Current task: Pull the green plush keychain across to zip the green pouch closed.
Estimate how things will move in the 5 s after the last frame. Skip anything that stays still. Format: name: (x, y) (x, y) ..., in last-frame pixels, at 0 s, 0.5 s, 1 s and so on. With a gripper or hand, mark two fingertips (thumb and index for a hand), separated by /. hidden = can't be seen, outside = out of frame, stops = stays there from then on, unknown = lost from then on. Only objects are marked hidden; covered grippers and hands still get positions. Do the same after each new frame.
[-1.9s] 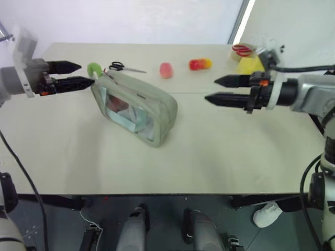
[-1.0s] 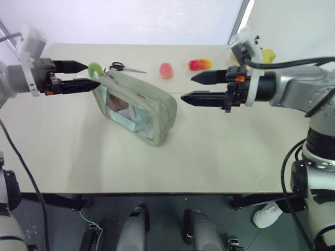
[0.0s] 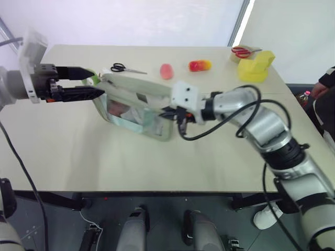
green pouch with clear window: (136, 107) (153, 99) (152, 100) (151, 100) (149, 101) stops
green plush ring keychain: (92, 79) (106, 84) (105, 84) (104, 84) (104, 84) (104, 85) (103, 86) (120, 71) (133, 72) (136, 75) (136, 75)
left gripper: (105, 92)/(95, 74) (107, 91)/(96, 73) (107, 92)/(96, 74) (103, 87)/(91, 71) (89, 65)/(75, 55) (105, 78)/(92, 72) (103, 84)/(98, 81) (117, 68)/(113, 64) (130, 75)/(122, 66) (119, 90)/(110, 76) (116, 93)/(110, 83)
right gripper: (158, 115)/(161, 109) (182, 92)/(185, 84) (169, 79)/(172, 62) (170, 97)/(172, 86) (168, 96)/(170, 91) (167, 102)/(170, 97) (167, 101)/(170, 96) (168, 99)/(170, 95) (168, 98)/(170, 93) (168, 97)/(170, 92) (161, 78)/(166, 69)

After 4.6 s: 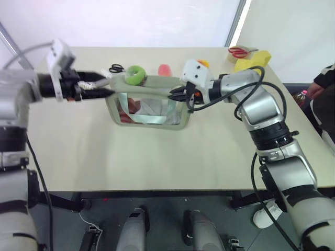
left gripper: (115, 93)/(107, 78) (116, 93)/(110, 84) (118, 94)/(114, 90) (120, 95)/(116, 92) stops
right gripper: (167, 97)/(170, 92) (160, 73)/(165, 63) (152, 49)/(160, 34) (134, 52)/(142, 38) (135, 64)/(141, 56) (137, 74)/(140, 71) (140, 68)/(144, 60) (144, 62)/(149, 48) (140, 83)/(142, 59) (134, 81)/(135, 64) (132, 80)/(134, 65)

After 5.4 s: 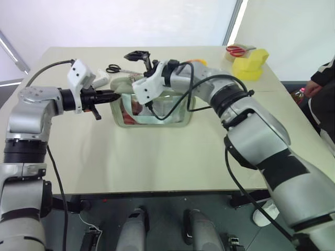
green pouch with clear window: (152, 101) (151, 102) (150, 102) (150, 102) (150, 102) (150, 102) (152, 100) (158, 96) (161, 99) (161, 103) (158, 103)
green plush ring keychain: hidden hidden hidden hidden hidden (125, 80) (133, 69) (170, 66) (200, 83) (208, 102) (206, 102)
left gripper: (121, 96)/(118, 94) (120, 96)/(117, 94) (120, 96)/(117, 94) (120, 97)/(117, 95) (120, 97)/(117, 95) (120, 97)/(117, 95) (121, 97)/(118, 95) (126, 96)/(122, 94) (130, 98)/(126, 95) (129, 99)/(126, 97) (126, 99)/(123, 97)
right gripper: (131, 82)/(124, 57) (130, 81)/(128, 68) (136, 77)/(137, 75) (129, 80)/(133, 74) (122, 83)/(130, 73) (125, 81)/(130, 74) (142, 64)/(145, 62) (178, 62)/(181, 59) (203, 80)/(205, 77) (209, 100)/(211, 98) (202, 106)/(204, 103)
human hand: (309, 97)/(304, 95) (307, 96)/(302, 94) (304, 96)/(299, 93) (303, 95)/(299, 92) (302, 94)/(298, 91) (302, 94)/(297, 91) (303, 95)/(298, 92) (302, 94)/(298, 91) (302, 95)/(298, 92) (305, 97)/(300, 93) (309, 99)/(304, 96)

